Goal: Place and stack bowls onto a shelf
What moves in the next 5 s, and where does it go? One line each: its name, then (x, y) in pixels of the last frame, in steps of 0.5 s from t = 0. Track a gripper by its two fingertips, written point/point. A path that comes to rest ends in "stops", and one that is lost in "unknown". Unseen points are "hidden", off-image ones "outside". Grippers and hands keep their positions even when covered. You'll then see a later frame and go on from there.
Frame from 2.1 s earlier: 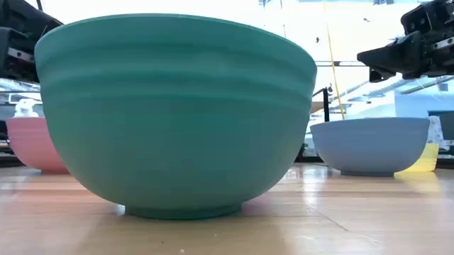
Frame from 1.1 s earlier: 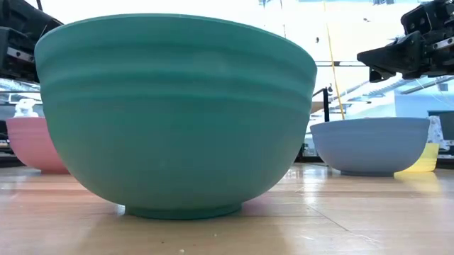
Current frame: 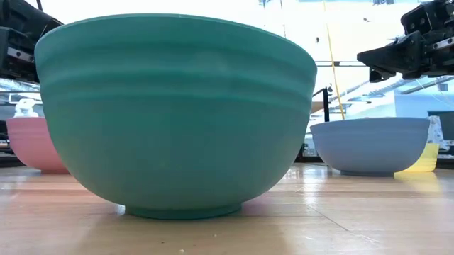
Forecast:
left gripper: (106, 62)/(106, 67) (106, 62)/(106, 67) (106, 62)/(106, 67) (107, 61)/(107, 66) (108, 60)/(108, 64) (109, 51)/(109, 55) (111, 38)/(111, 43) outside outside outside outside
right gripper: (358, 55)/(358, 59) (358, 55)/(358, 59) (358, 43)/(358, 45) (355, 22)/(355, 25) (353, 10)/(353, 13) outside outside outside outside (344, 20)/(336, 30) (372, 59)/(356, 66)

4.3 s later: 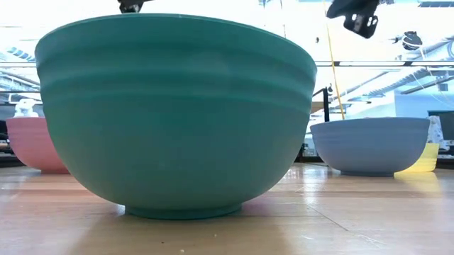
blue bowl: (370, 146) (370, 146) (370, 146) (367, 142) (362, 131) (346, 107) (313, 62) (285, 26) (276, 18) (261, 14) (262, 14)
right gripper: (333, 4)/(328, 16) (361, 43)/(348, 52) (389, 83)/(368, 87) (402, 108)/(382, 109) (396, 111)/(385, 110) (392, 113)/(387, 110) outside outside outside outside outside

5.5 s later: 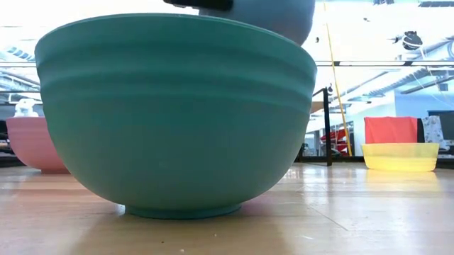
blue bowl: (256, 17) (237, 27) (227, 33) hidden hidden hidden hidden hidden hidden hidden hidden
left gripper: (231, 6)/(223, 11) (226, 12)/(220, 16) (220, 31)/(215, 34) (215, 55)/(210, 58) (211, 66)/(206, 69) (207, 77)/(203, 79) (206, 81)/(201, 83) (206, 79)/(200, 82) (206, 78)/(199, 81) (208, 59)/(199, 64) (210, 40)/(199, 48)
right gripper: outside outside outside (317, 15)/(302, 37) (315, 17)/(300, 38) (312, 19)/(297, 39) (310, 17)/(296, 38) (310, 15)/(295, 36) (309, 12)/(295, 34) (326, 30)/(311, 50) (342, 48)/(328, 65)

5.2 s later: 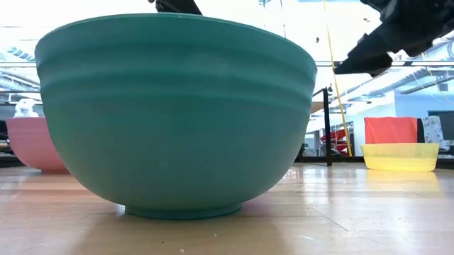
yellow bowl: (400, 157) (400, 157) (400, 157) (399, 157) (391, 153) (373, 136) hidden hidden hidden hidden hidden
left gripper: (211, 32)/(199, 41) (197, 33)/(184, 42) (184, 34)/(173, 43) (195, 30)/(182, 39) (197, 30)/(185, 39) (199, 30)/(186, 39) (199, 30)/(186, 39) (199, 30)/(186, 39) (200, 30)/(187, 39) (206, 27)/(194, 36) (212, 25)/(199, 34)
right gripper: (348, 55)/(334, 72) (403, 110)/(389, 110) (411, 139)/(399, 135) (405, 157)/(398, 152) (396, 153)/(393, 149) (369, 125)/(367, 121) (339, 96)/(337, 94) (310, 68)/(308, 66) (292, 72)/(289, 71) (281, 87)/(278, 86) (276, 96)/(274, 94)

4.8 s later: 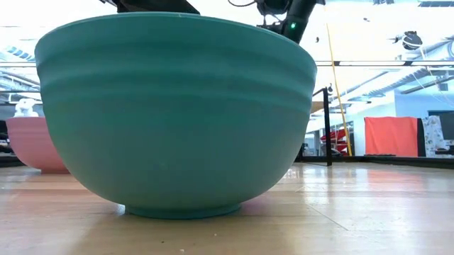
pink bowl: (58, 145) (58, 145) (58, 145) (58, 145) (58, 145) (58, 145) (58, 145) (58, 145) (58, 145) (58, 145) (71, 143)
left gripper: (211, 25)/(199, 34) (212, 25)/(199, 34) (212, 25)/(199, 34) (212, 25)/(199, 34) (209, 26)/(197, 35) (177, 36)/(167, 44) (117, 69)/(123, 72) (64, 98)/(84, 97) (47, 121)/(68, 119) (40, 129)/(53, 127) (45, 130)/(53, 128)
right gripper: (275, 92)/(273, 91) (277, 101)/(275, 100) (278, 104)/(274, 102) (273, 101)/(268, 99) (271, 73)/(265, 73) (266, 35)/(262, 40) (271, 31)/(267, 40) (306, 54)/(298, 64) (311, 68)/(302, 76) (311, 69)/(302, 77) (307, 61)/(299, 72)

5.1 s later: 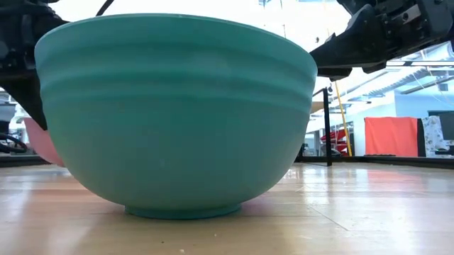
pink bowl: (75, 143) hidden (156, 41) (177, 36) (189, 40) hidden hidden hidden hidden hidden hidden
left gripper: (47, 130)/(54, 127) (54, 75)/(61, 73) (126, 27)/(132, 25) (162, 19)/(167, 18) (182, 21)/(187, 21) (190, 40)/(195, 39) (193, 67)/(197, 67) (197, 75)/(201, 74) (200, 79)/(204, 78) (200, 80)/(207, 79) (199, 66)/(211, 66)

